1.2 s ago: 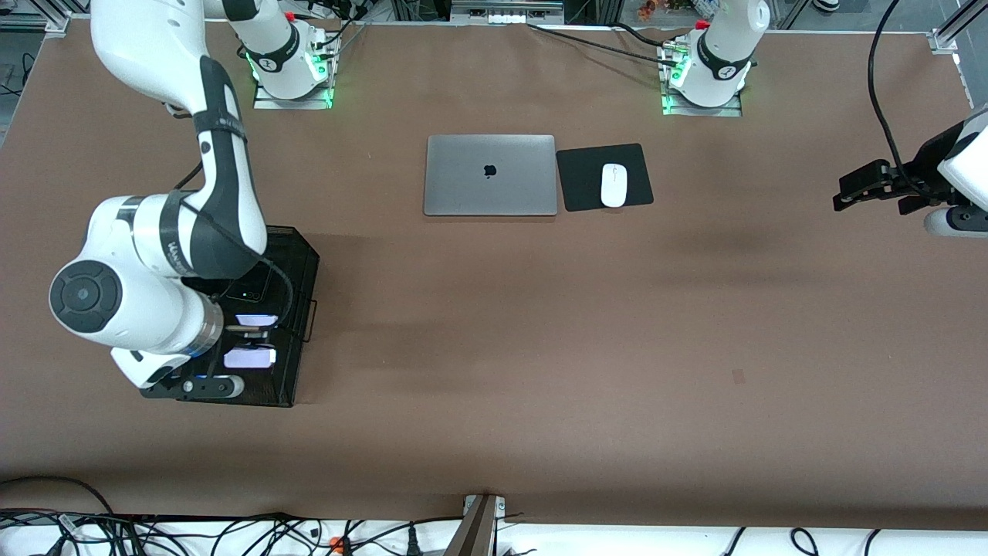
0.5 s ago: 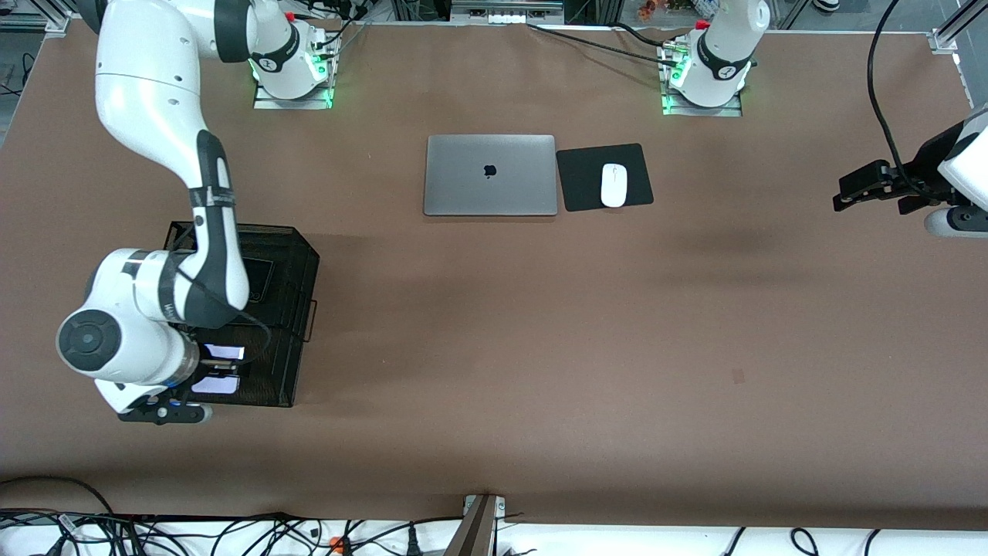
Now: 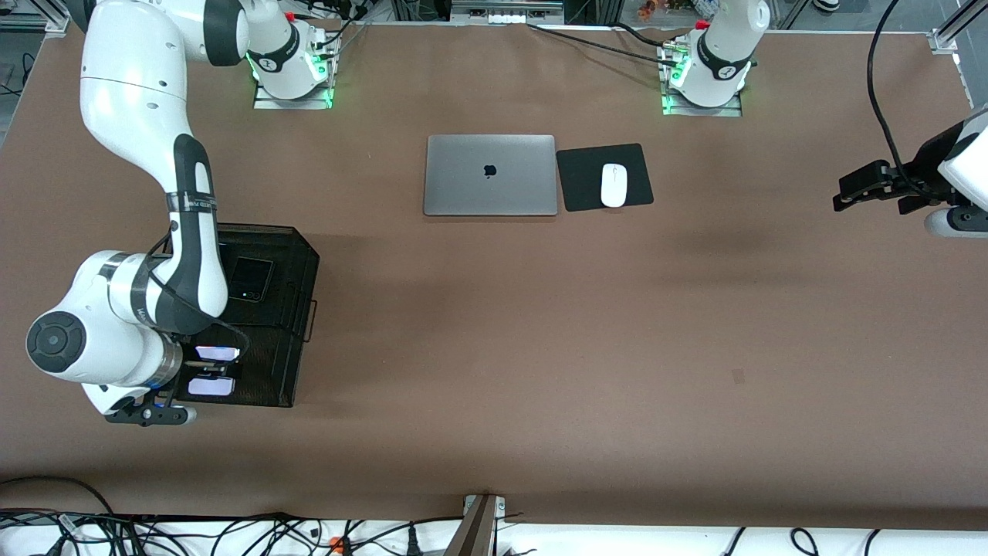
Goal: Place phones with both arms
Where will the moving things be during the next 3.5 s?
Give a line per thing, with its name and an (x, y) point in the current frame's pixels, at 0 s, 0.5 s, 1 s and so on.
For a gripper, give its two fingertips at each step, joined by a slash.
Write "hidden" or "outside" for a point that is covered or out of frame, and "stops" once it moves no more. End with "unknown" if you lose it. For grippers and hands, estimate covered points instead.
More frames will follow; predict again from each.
robot's right gripper: (196, 372)/(235, 374) (207, 369)/(244, 372) (205, 368)/(247, 372) (199, 356)/(242, 358) (166, 292)/(217, 296) (141, 249)/(196, 253) (139, 246)/(192, 250) (131, 248)/(186, 250)

